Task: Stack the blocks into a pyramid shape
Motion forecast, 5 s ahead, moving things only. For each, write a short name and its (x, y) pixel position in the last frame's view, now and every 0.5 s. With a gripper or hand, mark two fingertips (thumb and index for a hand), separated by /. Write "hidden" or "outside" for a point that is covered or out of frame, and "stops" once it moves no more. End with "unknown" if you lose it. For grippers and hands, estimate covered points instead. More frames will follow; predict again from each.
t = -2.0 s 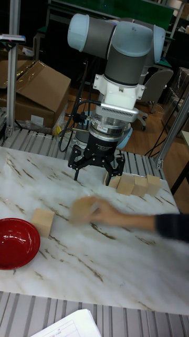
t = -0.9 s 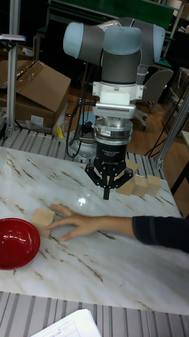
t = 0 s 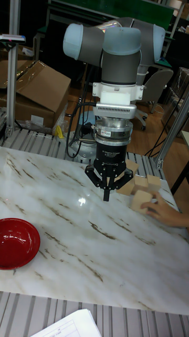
large wooden block: (141, 202) (144, 200) (146, 198) stops
black two-finger gripper: (105, 200)/(107, 201) (105, 204)/(107, 204) (105, 206)/(107, 206) (102, 203)/(105, 203) (99, 200)/(102, 200) (99, 202)/(102, 202) (100, 203)/(103, 203) (102, 205)/(105, 205) (105, 207)/(108, 207) (107, 206)/(110, 206) (108, 203)/(110, 203)
human hand: (146, 212)/(141, 207) outside outside outside outside outside outside outside outside outside (148, 242)/(142, 230)

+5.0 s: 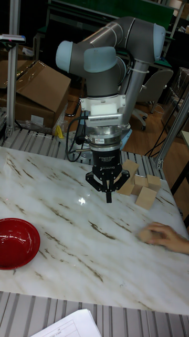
small wooden cube: (144, 236) (115, 221) (110, 218) stops
small wooden cube: (155, 238) (125, 226) (120, 224) stops
small wooden cube: (162, 235) (137, 221) (134, 217) (136, 218) (137, 219) (137, 219) (137, 219) (138, 217) stops
small wooden cube: hidden hidden hidden hidden hidden (171, 235) (138, 237) (136, 236) stops
small pale wooden cube: hidden hidden hidden hidden hidden (177, 230) (145, 231) (142, 229) stops
black two-finger gripper: (108, 203)/(110, 203) (107, 198)/(110, 198) (106, 198)/(108, 198) (104, 199)/(107, 199) (103, 201)/(106, 201) (105, 201)/(107, 201) (105, 200)/(108, 200) (105, 199)/(107, 198) (106, 199)/(109, 199) stops
human hand: (148, 242)/(142, 230) (129, 217)/(124, 212) outside outside outside (174, 238)/(168, 228) (141, 241)/(136, 229) outside outside outside (177, 217)/(170, 206)

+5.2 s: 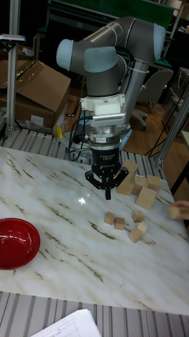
small pale wooden cube: (174, 213) (152, 216) (150, 216) stops
black two-finger gripper: (107, 199)/(110, 199) (105, 198)/(108, 198) (104, 197)/(106, 197) (100, 197)/(103, 197) (94, 197)/(96, 198) (89, 195)/(92, 195) (89, 189)/(92, 190) (90, 186)/(93, 188) (104, 194)/(107, 195) (110, 195)/(113, 197) (117, 197)/(120, 199)

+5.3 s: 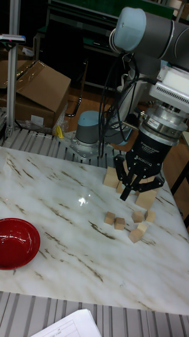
black two-finger gripper: (121, 199)/(124, 200) (137, 223)/(141, 225) (147, 233)/(151, 235) (154, 234)/(157, 235) (151, 231)/(155, 232) (137, 226)/(140, 227) (138, 223)/(141, 224) (138, 222)/(141, 223) (138, 222)/(141, 223) (136, 223)/(139, 224) (132, 223)/(135, 224)

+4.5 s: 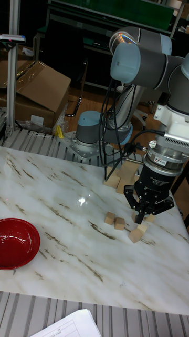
black two-finger gripper: (136, 223)/(139, 224) (132, 223)/(135, 224) (128, 223)/(130, 224) (126, 224)/(129, 225) (126, 225)/(129, 226) (127, 227)/(130, 228) (124, 226)/(127, 227) (122, 225)/(125, 226) (125, 226)/(128, 226) (129, 226)/(132, 227) (128, 227)/(131, 227)

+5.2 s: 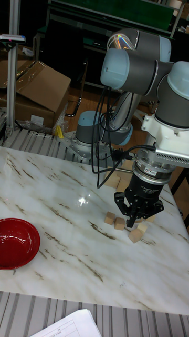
black two-finger gripper: (128, 227)/(131, 227) (126, 226)/(129, 227) (123, 225)/(126, 226) (120, 224)/(123, 225) (120, 220)/(123, 221) (119, 216)/(122, 217) (118, 213)/(121, 213) (117, 210)/(119, 210) (116, 207)/(119, 207) (115, 203)/(117, 204) (112, 199)/(115, 200)

